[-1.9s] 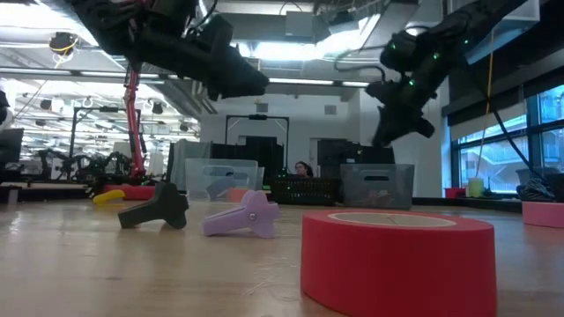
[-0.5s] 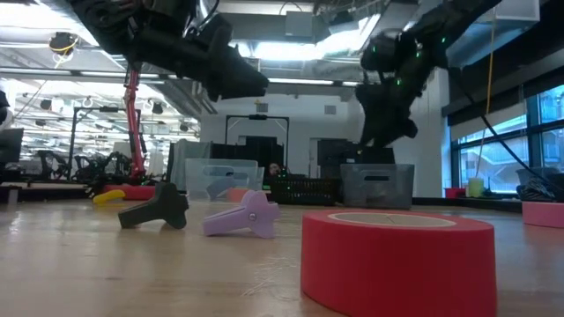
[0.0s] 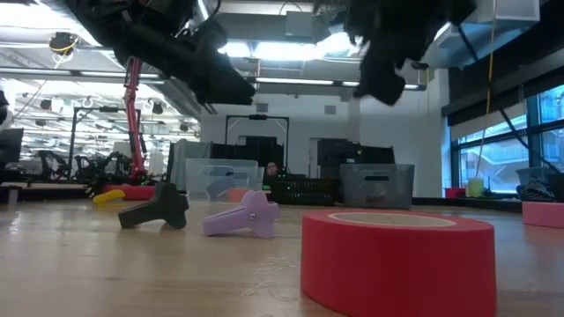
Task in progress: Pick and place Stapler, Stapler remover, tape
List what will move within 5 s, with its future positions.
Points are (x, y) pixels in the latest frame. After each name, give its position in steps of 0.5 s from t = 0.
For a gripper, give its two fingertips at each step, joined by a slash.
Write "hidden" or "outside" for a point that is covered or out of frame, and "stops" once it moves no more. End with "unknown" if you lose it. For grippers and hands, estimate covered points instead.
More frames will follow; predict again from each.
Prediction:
yellow staple remover: (108, 196) (108, 196) (108, 196) hidden hidden (360, 210) (360, 210) (360, 210) (360, 210) (348, 190) (333, 164)
robot's left gripper: (252, 103)/(256, 95) (189, 139)/(192, 134) (134, 163)/(136, 169) (113, 200)/(113, 206) (114, 202)/(115, 207) (120, 202)/(121, 206) (126, 200)/(128, 205) stops
robot's right gripper: (362, 72)/(356, 98) (378, 13)/(360, 51) (367, 12)/(352, 49) (366, 13)/(351, 50) (368, 25)/(354, 59) (390, 101)/(378, 131) (362, 225)/(358, 232) (361, 183)/(354, 199) (361, 204)/(357, 208) (365, 233)/(361, 230) (354, 227)/(354, 226)

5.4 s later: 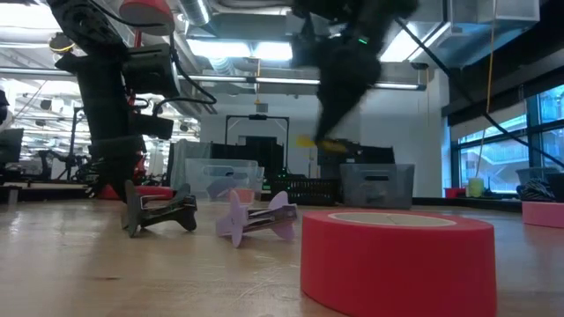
robot's left gripper: (129, 199)/(130, 204) (147, 195)/(149, 199) (163, 190)/(166, 192) (163, 190)/(166, 192) (190, 178)/(190, 172) (187, 152)/(164, 139) (207, 175)/(177, 164) (196, 183)/(163, 170) (190, 205)/(166, 198) (171, 206)/(165, 205) (198, 162)/(198, 162)
robot's right gripper: (319, 146)/(319, 146) (299, 133)/(300, 134) (309, 187)/(310, 187) (307, 178)/(315, 181) (293, 119)/(294, 135) (302, 78)/(291, 106) (307, 78)/(297, 105) (310, 74)/(300, 103) (300, 71)/(291, 99) (296, 71)/(288, 98) (308, 82)/(299, 107)

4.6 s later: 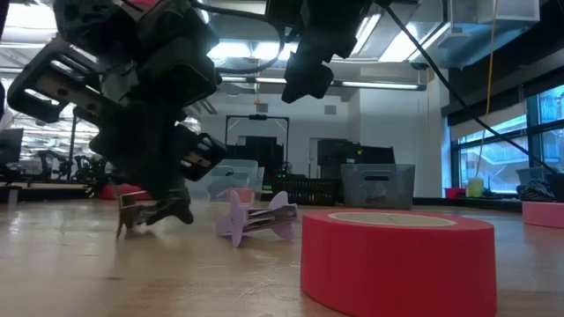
black staple remover: (154, 209) (169, 212) (169, 212) (169, 212) (179, 210) (189, 208) (220, 196) (289, 113) (325, 66) (346, 69) (349, 67)
lilac staple remover: (256, 218) (256, 218) (256, 218) (256, 218) (256, 218) (256, 218) (260, 219) (269, 219) stops
robot's left gripper: (169, 199)/(168, 199) (202, 157)/(202, 157) (212, 165)/(196, 158) (213, 164)/(189, 154) (216, 192)/(192, 183) (212, 208)/(190, 202) (237, 191)/(237, 191) (301, 91)/(300, 91) (325, 70)/(325, 70) (344, 63)/(344, 63) (344, 63)/(344, 63)
robot's right gripper: (295, 74)/(287, 100) (315, 86)/(306, 111) (314, 78)/(305, 103) (310, 76)/(301, 102) (308, 75)/(300, 101) (325, 27)/(318, 49) (399, 27)/(388, 60) (413, 23)/(396, 60) (386, 58)/(378, 81) (364, 62)/(361, 78) (359, 66)/(358, 74)

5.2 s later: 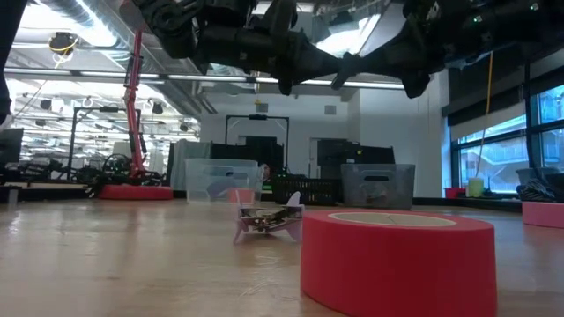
black staple remover: (348, 69) (362, 94) (375, 120) (383, 136) hidden hidden hidden hidden hidden hidden hidden
pink tape roll: (548, 214) (548, 214) (548, 214) (548, 214) (548, 214) (548, 214) (548, 214) (548, 214) (548, 214) (547, 213) (458, 142)
robot's left gripper: (344, 66)/(344, 66) (323, 74)/(326, 70) (250, 58)/(254, 52) (232, 57)/(233, 46) (232, 57)/(233, 46) (232, 57)/(233, 46) (232, 58)/(233, 47) stops
robot's right gripper: (358, 67)/(358, 69) (366, 68)/(366, 68) (381, 120)/(381, 120) (385, 142)/(385, 142) (371, 176)/(372, 176) (367, 150)/(371, 153) (437, 113)/(439, 122) (518, 158)/(524, 165) (559, 190)/(558, 194) outside (458, 177)/(458, 179)

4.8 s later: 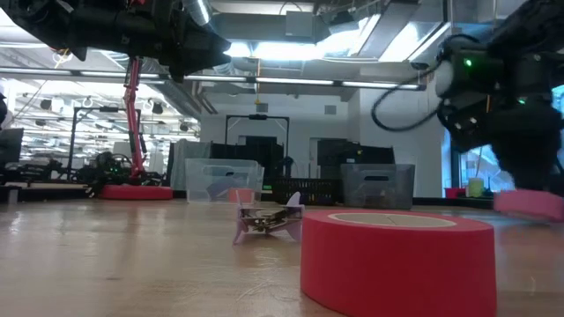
pink tape roll: (530, 204) (352, 48) (312, 28) (300, 15) (296, 13) (295, 18) (264, 76) (242, 134) (237, 170) (235, 176) (234, 178)
robot's left gripper: (232, 59)/(233, 49) (236, 59)/(237, 46) (291, 17)/(287, 1) (295, 29)/(294, 15) (298, 15)/(296, 0) (298, 16)/(298, 13) (276, 77)/(277, 76) (235, 134)/(236, 135) (232, 178)/(231, 179) (222, 179)/(219, 180) (235, 172)/(222, 178)
robot's right gripper: (532, 214)/(532, 215) (348, 66)/(348, 69) (298, 38)/(299, 40) (296, 27)/(296, 29) (292, 26)/(292, 28) (292, 29)/(292, 32) (351, 49)/(356, 62) (380, 74)/(388, 80) stops

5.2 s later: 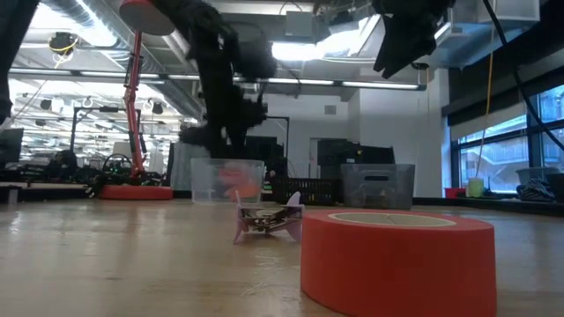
pink tape roll: (234, 177) (223, 181) (211, 185) stops
green staple remover: hidden hidden hidden hidden hidden hidden (5, 173) (209, 124) (274, 115) (302, 150) hidden
robot's left gripper: (237, 158)/(223, 167) (232, 48)/(229, 40) (115, 62)/(106, 29) outside outside outside outside (227, 144)/(228, 145) (271, 120)/(273, 120) (304, 157)/(305, 158) (313, 175)/(313, 176)
robot's right gripper: (376, 72)/(384, 79) (376, 72)/(384, 79) (376, 72)/(384, 78) (372, 69)/(380, 76) (361, 61)/(371, 70) stops

